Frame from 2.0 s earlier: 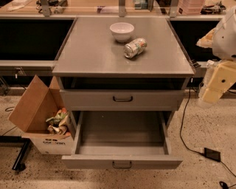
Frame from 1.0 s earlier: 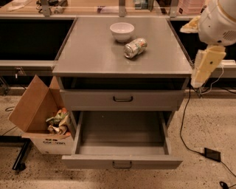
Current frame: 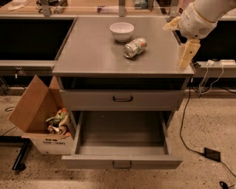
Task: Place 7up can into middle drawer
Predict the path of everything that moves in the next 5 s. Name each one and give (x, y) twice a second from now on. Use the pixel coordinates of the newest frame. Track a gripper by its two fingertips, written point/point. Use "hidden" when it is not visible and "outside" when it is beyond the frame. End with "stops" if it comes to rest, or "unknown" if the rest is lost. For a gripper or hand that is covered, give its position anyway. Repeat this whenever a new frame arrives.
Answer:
robot gripper: (163, 28)/(180, 70) (161, 25)/(174, 65) (160, 24)/(167, 63) (156, 24)/(160, 62) (151, 23)/(153, 61) (143, 23)/(144, 59) (134, 26)/(136, 60) (133, 32)/(135, 63) (130, 35)/(132, 64) (128, 38)/(130, 64) (127, 41)/(129, 62)

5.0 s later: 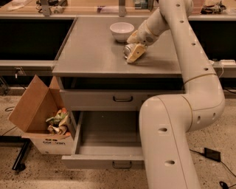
silver 7up can: (135, 49) (133, 42) (131, 38) (129, 35) (128, 32) (126, 33) (124, 35) (121, 39) (119, 40) (117, 42) (116, 44)
robot gripper: (127, 41)/(129, 62) (122, 35)/(124, 53) (119, 32)/(121, 48) (117, 29)/(119, 45) (115, 27)/(117, 42) (113, 28)/(113, 42) (111, 29)/(112, 44) (108, 32)/(109, 47) (106, 34)/(107, 48) (104, 35)/(104, 50) (104, 37)/(104, 52)

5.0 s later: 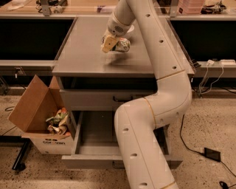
silver 7up can: (116, 44) (117, 42) (121, 38) (117, 41) (113, 44) (107, 49) (96, 60) (92, 80) (91, 91) (88, 104) (85, 118)
robot gripper: (104, 37)/(104, 52) (105, 35)/(104, 49) (108, 31)/(107, 45) (104, 33)/(103, 48) (100, 35)/(99, 50) (94, 40)/(93, 56) (81, 51)/(83, 70) (77, 73)/(77, 92) (76, 85)/(77, 103) (74, 98)/(74, 115) (71, 113)/(71, 129)

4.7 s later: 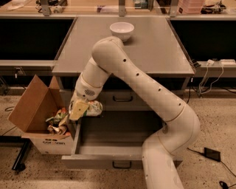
silver 7up can: (86, 108) (84, 123) (84, 128) (87, 130) (93, 134) (100, 138) (103, 138) (105, 137) (105, 138) (105, 140) (104, 144)
robot gripper: (72, 103)/(72, 120) (70, 119)/(70, 134) (71, 124)/(70, 139) (73, 126)/(73, 141) (80, 130)/(79, 143) (87, 133)/(86, 146) (91, 133)/(89, 145) (92, 132)/(91, 144) (93, 133)/(91, 144) (93, 132)/(91, 146) (95, 129)/(91, 151)

